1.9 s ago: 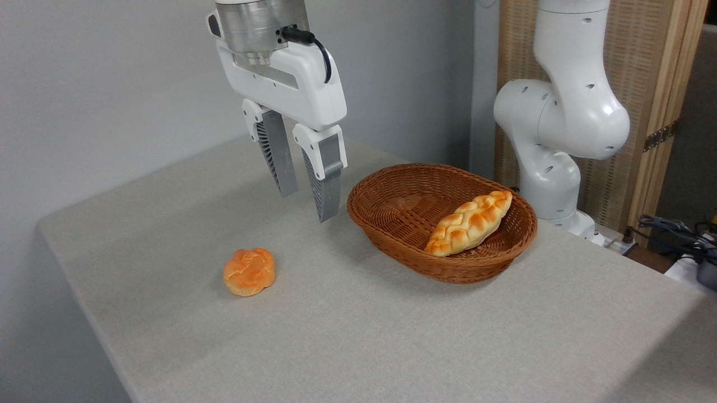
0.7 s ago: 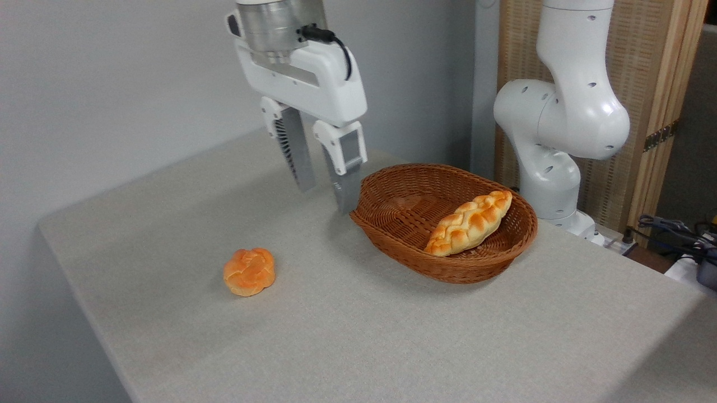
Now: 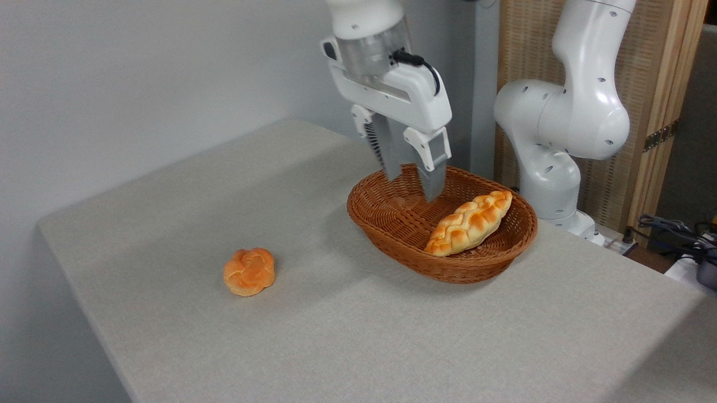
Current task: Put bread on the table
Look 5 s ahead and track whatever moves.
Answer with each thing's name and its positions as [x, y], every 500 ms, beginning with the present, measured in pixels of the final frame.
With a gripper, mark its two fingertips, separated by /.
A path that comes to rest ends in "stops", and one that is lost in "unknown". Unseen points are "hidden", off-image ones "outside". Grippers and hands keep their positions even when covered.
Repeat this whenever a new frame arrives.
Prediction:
long braided bread: [469, 224] [469, 224] [469, 224] [469, 224] [469, 224] [469, 224] [467, 224] [465, 224] [465, 224] [464, 223] [456, 214]
robot gripper: [393, 178]/[432, 199] [440, 191]/[470, 214] [461, 205]/[489, 225] [467, 209]/[495, 228] [464, 211]/[494, 232] [458, 208]/[489, 234] [457, 208]/[487, 234] [456, 208]/[484, 233] [460, 212]/[482, 230] [466, 214]/[477, 223] [457, 203]/[468, 212]

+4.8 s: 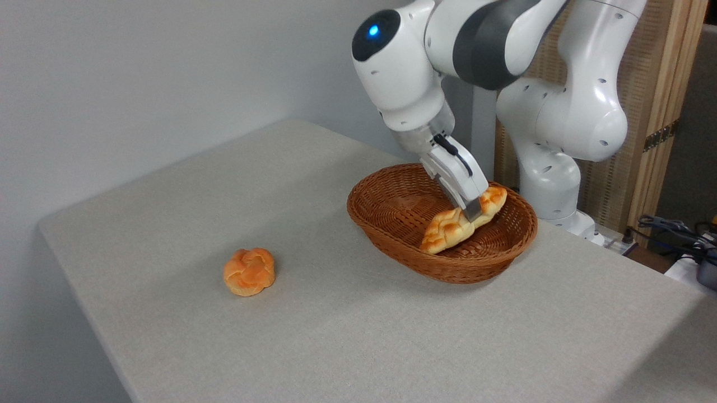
long braided bread: [463, 221] [446, 204] [403, 206] [356, 237] [333, 272] [310, 307] [315, 316] stops
robot gripper: [464, 210]/[475, 219] [447, 191]/[458, 200] [407, 193]/[418, 202] [361, 223]/[373, 233] [338, 258]/[352, 270] [315, 293]/[330, 307] [303, 278]/[330, 307] [296, 248]/[328, 278] [290, 195]/[327, 225] [278, 185]/[318, 213] [276, 187]/[315, 213]

